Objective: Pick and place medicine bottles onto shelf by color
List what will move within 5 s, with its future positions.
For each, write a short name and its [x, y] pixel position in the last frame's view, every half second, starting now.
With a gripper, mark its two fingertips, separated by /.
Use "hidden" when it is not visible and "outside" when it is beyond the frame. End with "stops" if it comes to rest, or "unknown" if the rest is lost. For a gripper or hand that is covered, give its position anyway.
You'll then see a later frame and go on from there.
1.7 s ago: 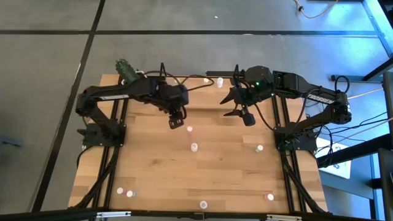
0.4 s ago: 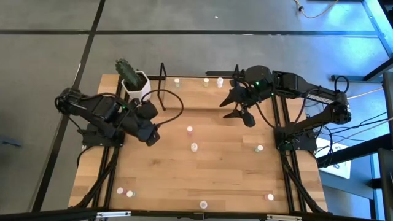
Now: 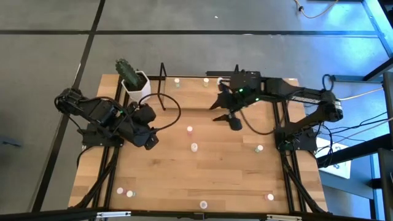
robot's left gripper: [154, 121]/[159, 129] [154, 119]/[160, 128] [154, 119]/[160, 128] [154, 119]/[160, 128] [154, 119]/[160, 128] [154, 119]/[160, 128] [154, 120]/[160, 128] [154, 120]/[160, 128] [154, 120]/[160, 128] [154, 118]/[160, 127] [155, 109]/[162, 117]
robot's right gripper: [212, 120]/[209, 109] [195, 128]/[192, 118] [189, 134]/[185, 125] [189, 135]/[185, 126] [191, 136]/[187, 128] [190, 136]/[186, 128] [189, 134]/[187, 129] [188, 134]/[187, 130] [185, 126]/[185, 121] [184, 94]/[185, 90] [188, 85]/[189, 81]

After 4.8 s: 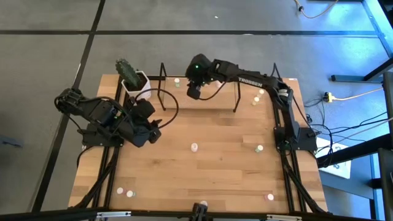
robot's left gripper: [155, 111]/[162, 120] [156, 106]/[163, 113] [156, 97]/[164, 104] [158, 99]/[166, 105] stops
robot's right gripper: [188, 86]/[189, 82] [185, 82]/[187, 78] [187, 82]/[189, 78] [188, 81]/[190, 77] [190, 81]/[192, 78] [190, 83]/[191, 80] [188, 84]/[190, 80] [188, 85]/[191, 80] [188, 84]/[192, 78] [189, 85]/[193, 78] [187, 78]/[191, 72]

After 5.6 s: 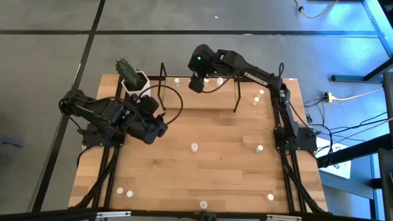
robot's left gripper: [158, 106]/[165, 114] [154, 126]/[160, 135] [155, 137]/[159, 147] [149, 147]/[151, 158] [145, 152]/[146, 164] [145, 152]/[146, 163] [148, 148]/[149, 159] stops
robot's right gripper: [191, 80]/[195, 72] [204, 110]/[206, 99] [224, 152]/[218, 140] [213, 157]/[207, 146] [194, 157]/[190, 147] [193, 154]/[188, 145] [194, 148]/[190, 139] [194, 148]/[189, 140] [192, 148]/[188, 140] [191, 148]/[188, 139] [193, 152]/[188, 140]

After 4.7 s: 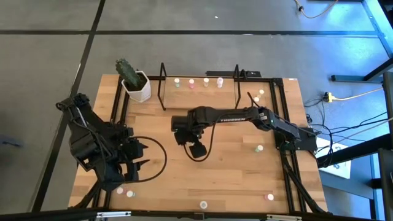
robot's left gripper: [148, 148]/[149, 160] [148, 148]/[149, 160] [148, 148]/[149, 160] [148, 148]/[149, 160] [148, 148]/[149, 160] [148, 148]/[149, 160] [148, 148]/[149, 160] [148, 148]/[149, 160] [155, 134]/[159, 144] [159, 117]/[166, 124] [159, 113]/[167, 120]
robot's right gripper: [192, 151]/[188, 141] [192, 151]/[189, 139] [194, 150]/[191, 138] [195, 154]/[192, 142] [195, 153]/[192, 145] [194, 152]/[193, 146] [198, 136]/[198, 130] [206, 112]/[207, 105] [209, 103]/[210, 97] [216, 100]/[217, 94] [216, 99]/[217, 94]

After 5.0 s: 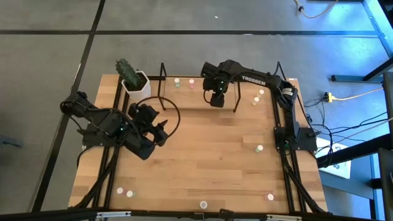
robot's right gripper: [216, 99]/[217, 94] [215, 98]/[216, 93] [216, 95]/[217, 90] [220, 90]/[221, 85] [219, 93]/[219, 88] [217, 92]/[219, 87] [218, 92]/[220, 87] stops

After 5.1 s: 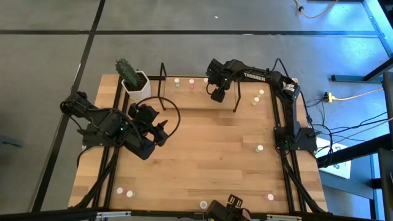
robot's left gripper: [159, 113]/[167, 121] [159, 113]/[167, 121] [159, 113]/[167, 121] [159, 113]/[167, 121] [159, 113]/[167, 121] [159, 113]/[167, 121] [160, 113]/[167, 120] [157, 136]/[162, 146] [139, 172]/[141, 183] [133, 184]/[134, 196] [131, 195]/[131, 206]
robot's right gripper: [218, 95]/[221, 89] [218, 94]/[222, 89] [217, 88]/[221, 82] [219, 82]/[224, 75] [226, 95]/[229, 86] [227, 122]/[226, 111] [236, 140]/[235, 129] [243, 144]/[241, 133] [242, 143]/[239, 132] stops

